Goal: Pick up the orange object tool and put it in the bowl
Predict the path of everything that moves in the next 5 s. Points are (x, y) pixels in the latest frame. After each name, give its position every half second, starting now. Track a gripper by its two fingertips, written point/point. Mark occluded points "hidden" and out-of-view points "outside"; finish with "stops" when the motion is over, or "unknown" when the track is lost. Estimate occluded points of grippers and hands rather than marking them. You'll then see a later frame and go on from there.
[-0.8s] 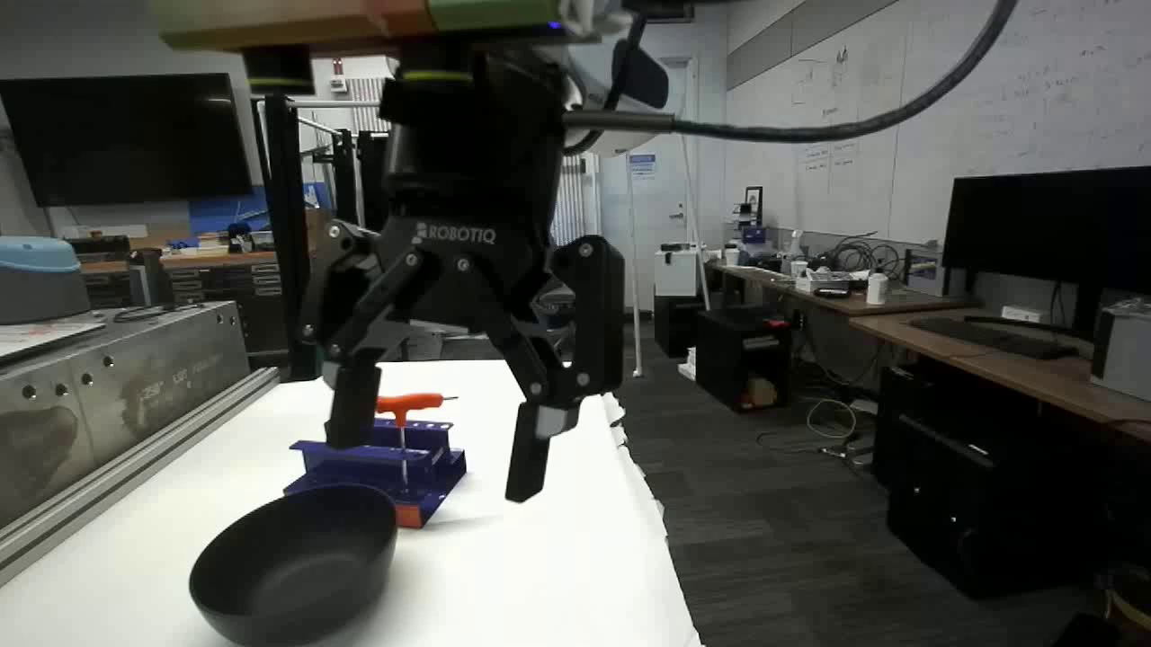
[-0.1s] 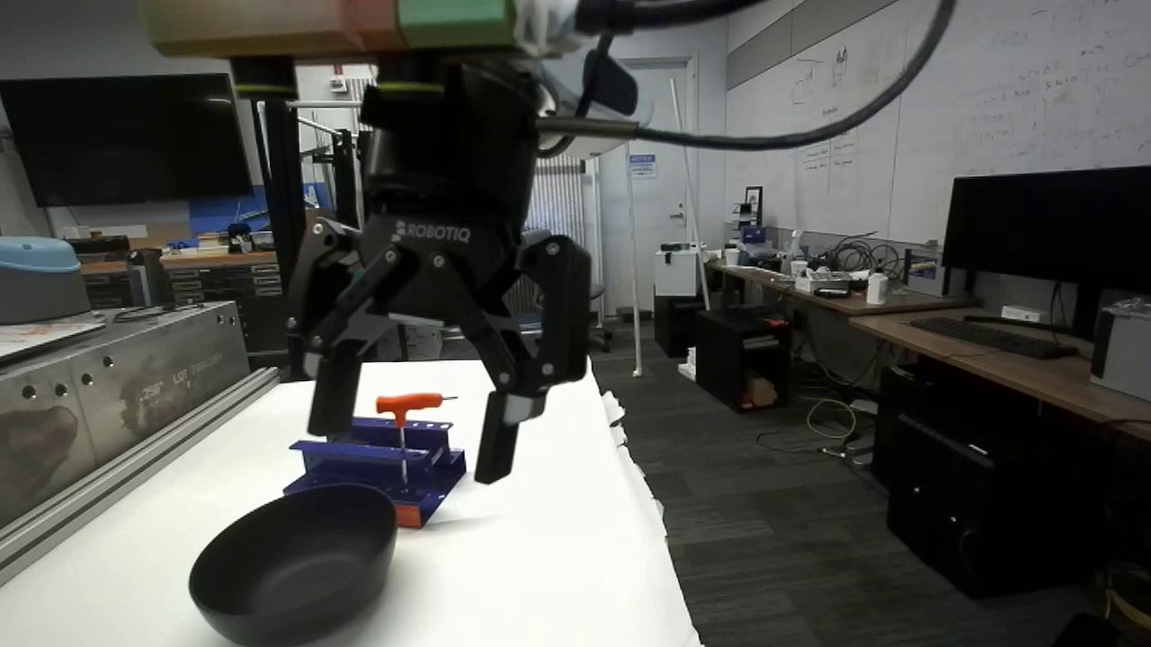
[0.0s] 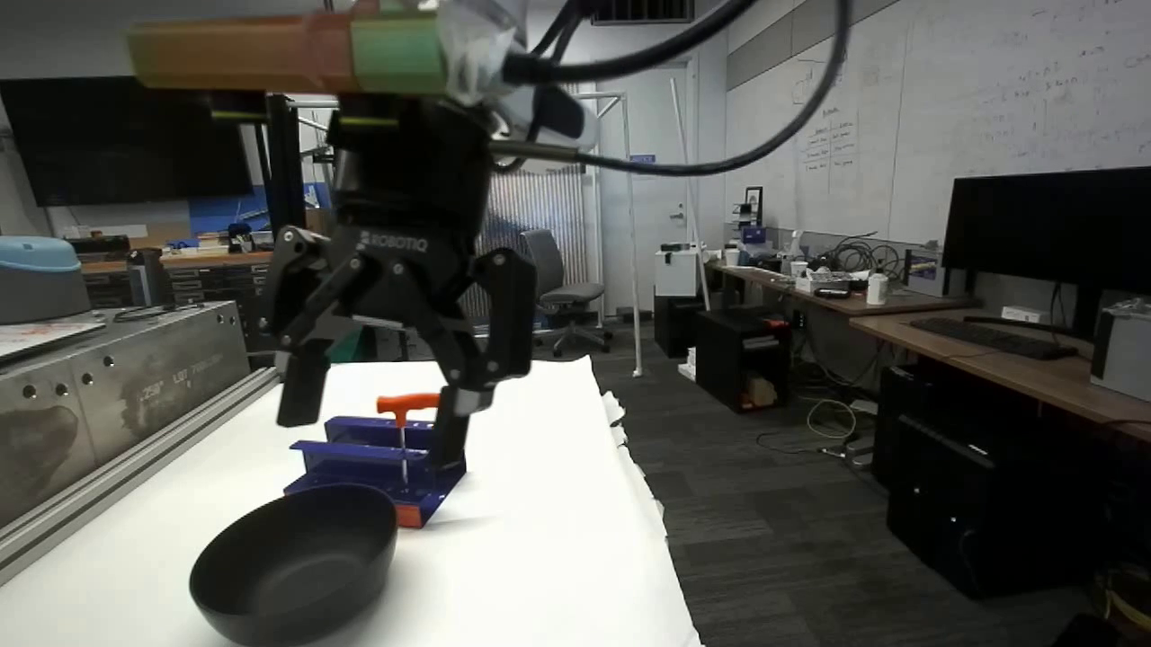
orange T-handle hex key: (406, 426) (406, 426) (406, 426) (406, 426) (406, 425) (406, 397) (370, 342) (347, 370) (359, 446) (347, 443) (335, 440)
gripper: (440, 468)/(302, 432) (336, 443)/(261, 423) (345, 431)/(305, 407) (394, 425)/(368, 397) (410, 433)/(397, 419) (408, 422)/(405, 417) (373, 322)/(368, 321) (350, 357)/(340, 356) (367, 472)/(354, 469) (353, 479)/(339, 476) (345, 438)/(331, 435)

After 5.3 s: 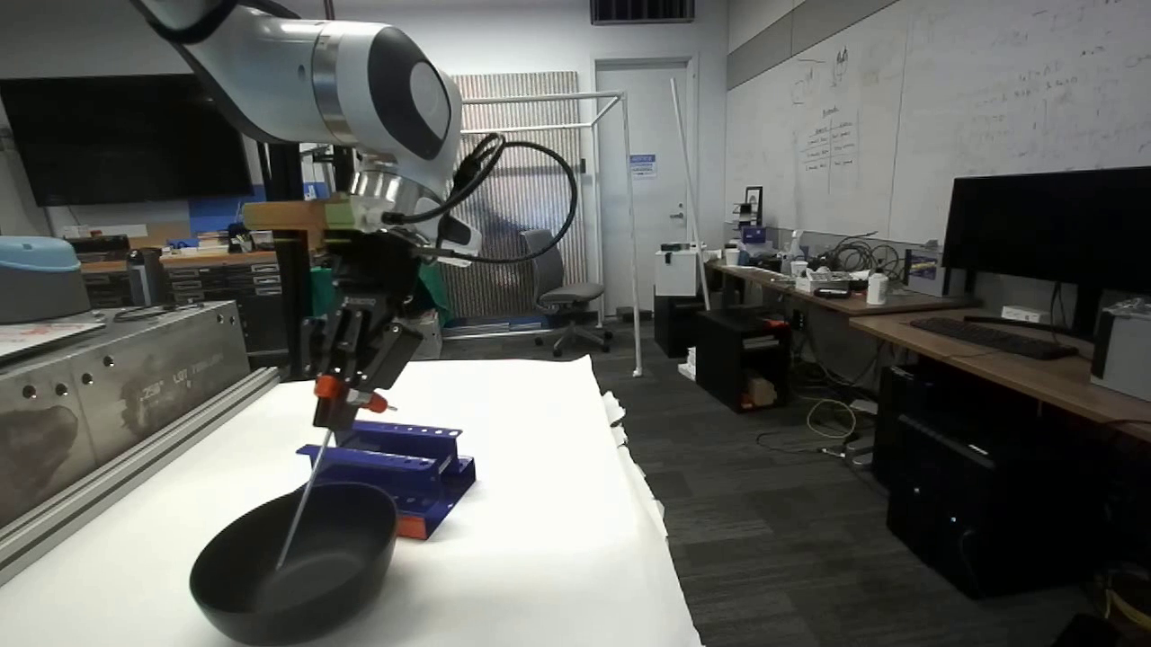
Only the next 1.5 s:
orange T-handle hex key: (329, 439) (332, 466) (334, 516) (331, 535)
black bowl: (295, 564) (295, 564) (263, 574) (231, 588)
gripper: (340, 434)/(327, 432) (342, 449)/(329, 445) (346, 523)/(333, 518) (363, 532)/(321, 517)

